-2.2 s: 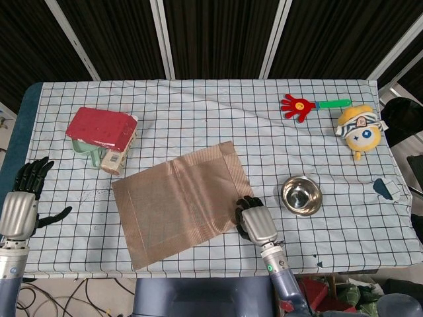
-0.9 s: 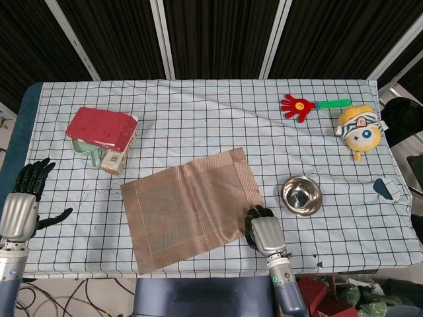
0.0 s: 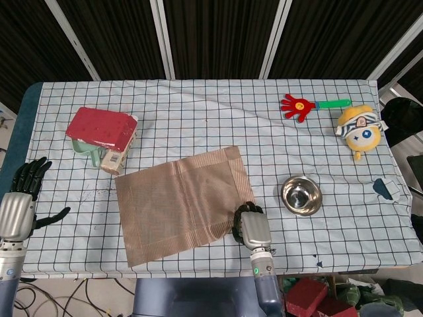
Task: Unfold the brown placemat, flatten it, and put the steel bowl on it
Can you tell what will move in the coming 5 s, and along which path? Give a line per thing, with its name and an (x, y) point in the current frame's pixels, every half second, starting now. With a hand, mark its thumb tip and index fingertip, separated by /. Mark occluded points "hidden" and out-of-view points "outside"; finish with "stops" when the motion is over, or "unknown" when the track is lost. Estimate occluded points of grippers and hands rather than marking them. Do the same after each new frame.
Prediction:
brown placemat: (186, 204) (186, 204) (186, 204) (186, 204) (186, 204) (186, 204) (186, 204) (186, 204) (186, 204) (189, 206) (196, 210)
left robot hand: (69, 208)/(51, 162) (69, 209)/(52, 163) (73, 212)/(57, 166) (79, 216)/(70, 169) (93, 218)/(94, 172) (122, 215)/(137, 175) (143, 211)/(163, 178) (174, 204)/(194, 174) (188, 205)/(203, 181) (192, 208)/(209, 186) (200, 212)/(217, 191)
right robot hand: (236, 215)/(239, 208) (237, 233)/(235, 205) (258, 225)/(257, 192) (290, 217)/(293, 182) (317, 211)/(324, 177) (321, 206)/(329, 172) (324, 203)/(333, 169) (326, 201)/(337, 167) stops

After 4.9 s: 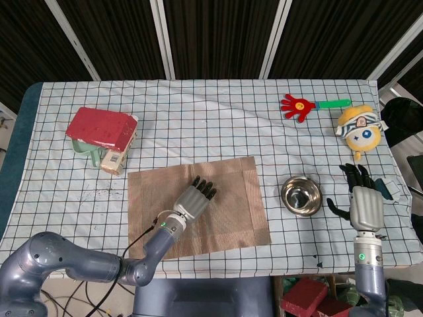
brown placemat: (195, 209) (201, 212) (204, 215) stops
steel bowl: (301, 195) (301, 195) (301, 195) (301, 195) (301, 195) (301, 195) (301, 195) (301, 195) (302, 195) (276, 192) (231, 208)
left robot hand: (199, 211)/(215, 190) (205, 214)/(222, 194) (208, 216)/(226, 197) (199, 209)/(220, 183) (161, 197)/(179, 157) (102, 197)/(100, 150) (77, 203)/(68, 157) (80, 205)/(71, 159) (80, 204)/(71, 158) (79, 201)/(67, 155) (77, 199)/(61, 153)
right robot hand: (328, 199)/(340, 166) (329, 198)/(341, 165) (330, 197)/(342, 165) (329, 198)/(341, 165) (325, 203)/(335, 168) (310, 214)/(315, 178) (298, 221)/(306, 189) (295, 217)/(299, 192) (294, 213)/(294, 192) (269, 213)/(266, 188) (229, 227)/(221, 204)

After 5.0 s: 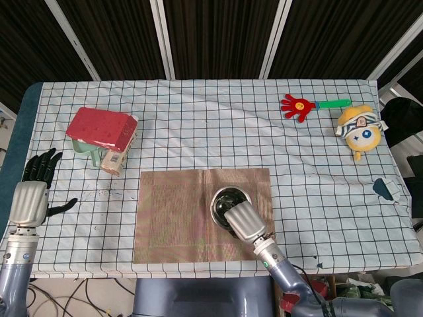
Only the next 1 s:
steel bowl: (231, 208) (219, 208) (218, 209)
right robot hand: (229, 227)/(221, 204) (222, 227)/(212, 206) (223, 233)/(211, 208)

